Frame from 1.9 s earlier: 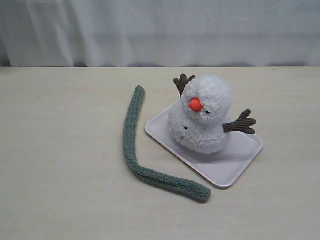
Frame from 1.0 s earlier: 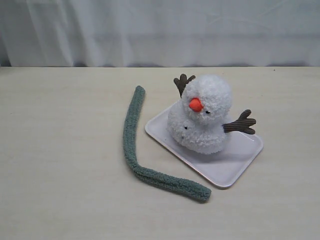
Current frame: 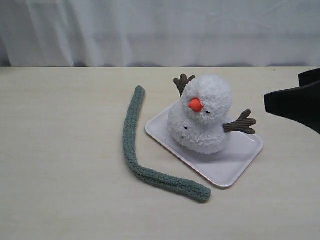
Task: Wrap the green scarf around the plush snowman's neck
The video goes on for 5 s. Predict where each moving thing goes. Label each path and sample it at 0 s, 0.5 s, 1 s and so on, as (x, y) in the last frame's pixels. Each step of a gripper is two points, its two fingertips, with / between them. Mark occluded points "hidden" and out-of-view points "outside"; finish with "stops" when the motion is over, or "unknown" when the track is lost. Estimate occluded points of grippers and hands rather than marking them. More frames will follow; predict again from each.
green knitted scarf: (150, 154) (150, 154) (150, 154) (150, 154) (152, 154) (153, 154) (150, 123) (191, 97) (204, 96) stops
robot's right gripper: (264, 104)/(297, 85) (236, 142)/(267, 120) (157, 175)/(185, 150) (131, 170)/(157, 150) (124, 174)/(149, 155) (136, 166)/(137, 164) (139, 94)/(141, 93) (197, 63)/(199, 62) (214, 60)/(217, 59) (216, 57)/(218, 57) (229, 57)/(231, 56)

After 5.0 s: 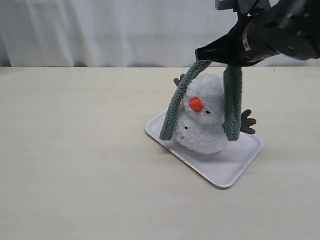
green knitted scarf: (205, 98) (204, 107) (203, 116) (202, 123) (203, 122) (204, 121) (204, 121) (204, 121) (204, 121) (206, 122) (209, 123)
robot's right gripper: (229, 57)/(231, 56) (217, 88)/(219, 87) (230, 103)/(232, 103) (229, 112)/(251, 107) (236, 119)/(261, 113) (243, 128)/(269, 121) (226, 146)/(249, 142) (224, 150)/(245, 145) (228, 155)/(248, 151) (237, 157)/(239, 157) (243, 156)/(245, 156)

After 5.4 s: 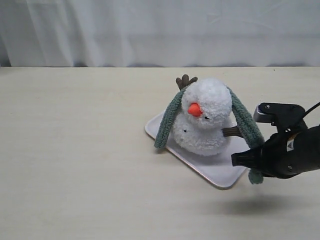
green knitted scarf: (211, 124) (202, 125) (197, 125) (195, 125) (198, 127) (201, 128) stops
robot's right gripper: (255, 166)/(257, 166) (216, 157)/(218, 157) (192, 154)/(193, 154) (179, 161)/(192, 163) (148, 162)/(158, 171) (221, 69)/(223, 69) (300, 53)/(303, 53) outside (235, 57)/(237, 56) (254, 74)/(255, 74) (227, 73)/(235, 73)

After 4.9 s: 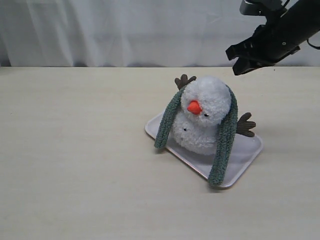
robot's right gripper: (234, 71)/(240, 71) (222, 86)/(231, 85) (229, 89)/(238, 88) (230, 87)/(240, 86) (227, 96)/(236, 95) (224, 108)/(234, 107) (227, 106)/(236, 106) (230, 118)/(240, 117) (231, 103)/(241, 103) (227, 152)/(247, 152) (227, 173)/(249, 175)

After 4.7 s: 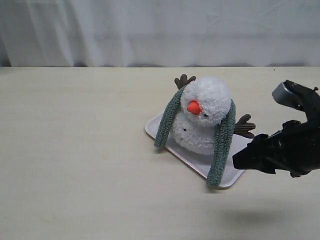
green knitted scarf: (199, 132) (198, 131) (197, 129) (195, 127) (191, 126) (194, 129) (197, 131) stops
robot's right gripper: (233, 161)/(255, 162) (212, 177)/(233, 178) (210, 168)/(229, 173) (196, 160)/(198, 161) (188, 163)/(189, 164) (152, 160)/(163, 167) (159, 140)/(171, 133) (206, 92)/(246, 78) (223, 91)/(261, 76) (276, 84)/(292, 83) (269, 130)/(271, 131)

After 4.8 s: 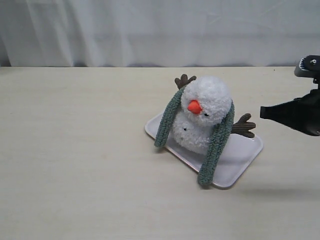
green knitted scarf: (197, 131) (197, 131) (197, 131) (198, 136) (200, 141) (201, 141) (201, 141) (203, 141) (206, 138) (205, 130) (203, 128)
white plush snowman: (203, 116) (203, 116) (203, 116) (203, 123) (203, 128) (203, 128) (203, 128) (205, 128) (207, 126) (202, 120) (200, 119)
white rectangular tray: (205, 143) (205, 143) (205, 143) (202, 148) (199, 152) (199, 152) (199, 152) (200, 152) (202, 151) (199, 147) (198, 144)
robot's right gripper: (287, 112)/(290, 113) (265, 154)/(283, 162) (246, 151)/(263, 162) (251, 156)/(255, 159) (253, 138)/(254, 138) (252, 135)/(263, 139) (255, 159)/(269, 162) (250, 169)/(264, 173) (255, 153)/(263, 155) (247, 142)/(249, 143) (242, 135)/(244, 135)

